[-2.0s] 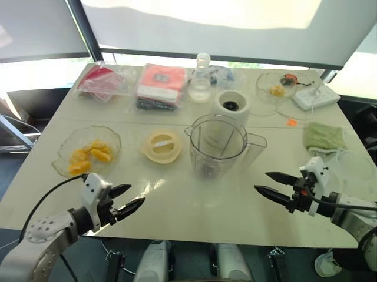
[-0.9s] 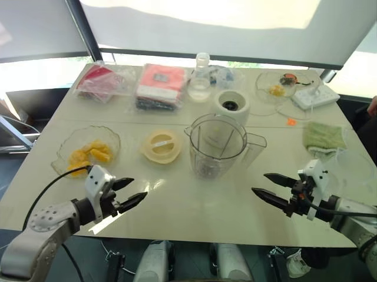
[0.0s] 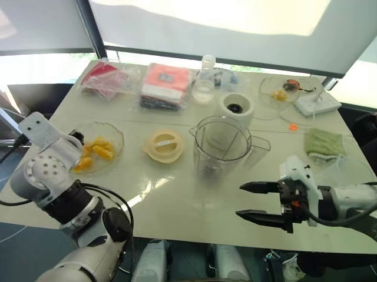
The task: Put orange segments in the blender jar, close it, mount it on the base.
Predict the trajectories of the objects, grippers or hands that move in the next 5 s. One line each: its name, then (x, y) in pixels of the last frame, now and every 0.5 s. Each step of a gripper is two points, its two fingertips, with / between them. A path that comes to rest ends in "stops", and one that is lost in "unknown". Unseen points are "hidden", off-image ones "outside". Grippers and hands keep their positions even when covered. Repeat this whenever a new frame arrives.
left gripper: (66, 141)/(84, 140) (74, 143)/(96, 141) (94, 140)/(116, 137) (99, 146)/(121, 143) (96, 146)/(117, 141) (85, 143)/(105, 135) (92, 147)/(112, 140) (94, 149)/(114, 143) (103, 149)/(123, 142) (107, 151)/(124, 144) (111, 153)/(124, 145)
right gripper: (239, 187)/(236, 213) (250, 179)/(242, 200) (246, 175)/(237, 196) (251, 174)/(241, 194) (250, 172)/(240, 193) (250, 170)/(240, 190) (247, 169)/(236, 189) (249, 169)/(238, 189) (250, 168)/(239, 187) stops

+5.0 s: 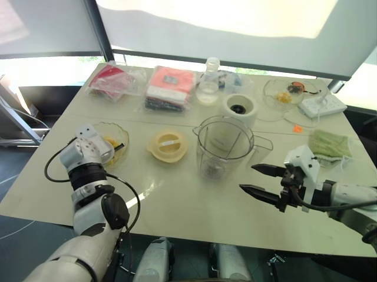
orange segment: (107, 153) (99, 144) (91, 135) (137, 113) (195, 91) (210, 131) (205, 170) stops
clear plastic measuring cup: (350, 183) (349, 182) (348, 182) (350, 183) (352, 184) (346, 178) (344, 177) (342, 177) (343, 177) (340, 175) (338, 173)
clear blender jar: (227, 148) (227, 148) (226, 147) (228, 147) (230, 147) (225, 147) (223, 147) (222, 147) (222, 147) (221, 147) (219, 147)
left gripper: (111, 153)/(124, 145) (106, 141)/(117, 136) (101, 129)/(110, 127) (143, 103)/(149, 105) (199, 77)/(202, 82) (222, 82)/(228, 96) (236, 80)/(243, 104) (205, 87)/(215, 113) (199, 97)/(208, 125) (199, 100)/(208, 128) (198, 101)/(208, 128)
right gripper: (251, 167)/(239, 185) (251, 165)/(239, 184) (250, 164)/(239, 182) (261, 161)/(248, 176) (273, 158)/(258, 170) (275, 162)/(258, 173) (278, 164)/(259, 174) (324, 180)/(309, 180) (351, 183)/(336, 185) (363, 187)/(345, 192) (366, 186)/(347, 192)

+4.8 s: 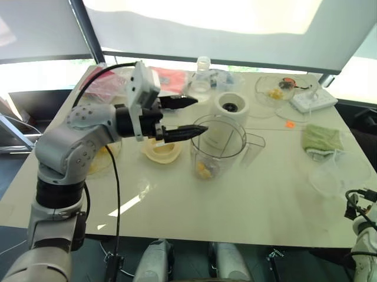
clear plastic measuring cup: (339, 174) (336, 172) (333, 168) (335, 166) (337, 108) (305, 78) (266, 95) (250, 99) (246, 99) (245, 96) (244, 93)
left gripper: (199, 101)/(209, 129) (197, 100)/(208, 127) (199, 102)/(210, 129) (194, 100)/(206, 128) (178, 102)/(187, 128) (165, 111)/(171, 136) (166, 118)/(172, 141) (172, 122)/(178, 146) stops
right gripper: (366, 188)/(348, 194) (365, 183)/(345, 189) (359, 175)/(340, 179) (354, 174)/(344, 177) (361, 112)/(354, 115) (336, 67)/(330, 72) (293, 69)/(289, 75) (274, 63)/(269, 70) (261, 60)/(259, 65) (259, 54)/(257, 59) (257, 48)/(254, 53)

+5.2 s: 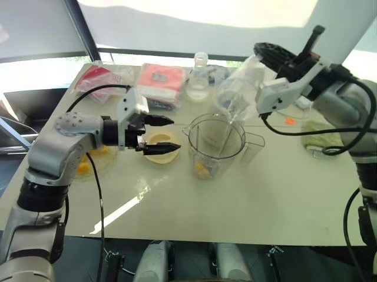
clear plastic measuring cup: (244, 90) (245, 90) (268, 79) (285, 105) (303, 131) (315, 149) (307, 155) (305, 152) (305, 152) (306, 152) (309, 154)
left gripper: (174, 122)/(181, 146) (175, 122)/(182, 146) (176, 122)/(183, 147) (178, 123)/(185, 148) (179, 123)/(186, 150) (179, 123)/(186, 149) (179, 123)/(186, 149) (182, 126)/(189, 152) (180, 119)/(188, 145) (169, 99)/(179, 119) (168, 112)/(174, 131)
right gripper: (257, 43)/(254, 49) (264, 53)/(261, 58) (299, 70)/(294, 75) (311, 102)/(305, 106) (323, 135)/(316, 137) (332, 157)/(325, 158) (326, 163)/(316, 163) (337, 166)/(312, 163) (347, 164)/(320, 160) (355, 156)/(326, 155) (364, 140)/(331, 151)

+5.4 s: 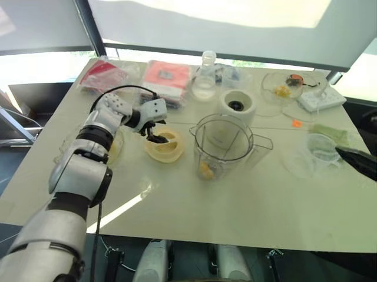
pale yellow blender lid: (164, 145) (165, 146) (163, 124) (160, 97) (204, 90) (235, 107) (223, 130) (219, 136) (219, 137) (219, 139) (217, 141)
left gripper: (167, 123)/(169, 141) (166, 133)/(168, 150) (164, 117)/(166, 129) (161, 93)/(163, 100) (205, 84)/(204, 93) (237, 98)/(234, 109) (226, 123)/(222, 133) (223, 129)/(218, 139) (223, 130)/(218, 140) (222, 132)/(218, 141) (219, 135)/(217, 144)
right gripper: (371, 128)/(335, 147) (340, 120)/(306, 145) (321, 129)/(290, 151) (307, 142)/(279, 158) (284, 156)/(259, 171) (271, 159)/(246, 172) (270, 154)/(244, 164) (265, 153)/(241, 161) (258, 151)/(245, 154) (255, 150)/(246, 152) (253, 151)/(244, 153)

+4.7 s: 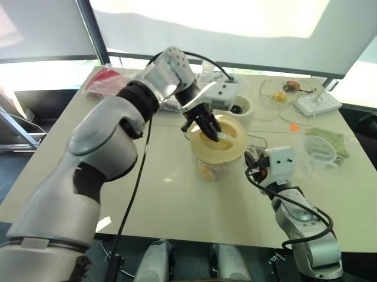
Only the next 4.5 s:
orange segment: (206, 172) (204, 176) (205, 176) (207, 177) (207, 177) (212, 170) (232, 142) (254, 91) (243, 93) (232, 95)
pale yellow blender lid: (219, 139) (217, 143) (218, 143) (219, 144) (219, 143) (224, 133) (257, 90) (300, 10) (282, 18) (263, 27)
clear blender jar: (223, 150) (220, 153) (221, 153) (222, 154) (222, 154) (228, 145) (253, 113) (282, 58) (269, 64) (255, 69)
left gripper: (221, 132)/(218, 142) (218, 136)/(217, 145) (219, 137)/(219, 145) (219, 137)/(220, 146) (220, 132)/(222, 144) (216, 106)/(221, 124) (172, 80)/(184, 92) (173, 102)/(185, 115) (175, 106)/(188, 120) (177, 110)/(190, 124)
right gripper: (254, 150)/(246, 152) (252, 152)/(243, 154) (252, 152)/(245, 154) (253, 152)/(246, 154) (253, 150)/(246, 153) (261, 141)/(254, 144) (295, 105)/(287, 110) (333, 40)/(325, 46) (313, 47)/(306, 52) (293, 54)/(287, 58)

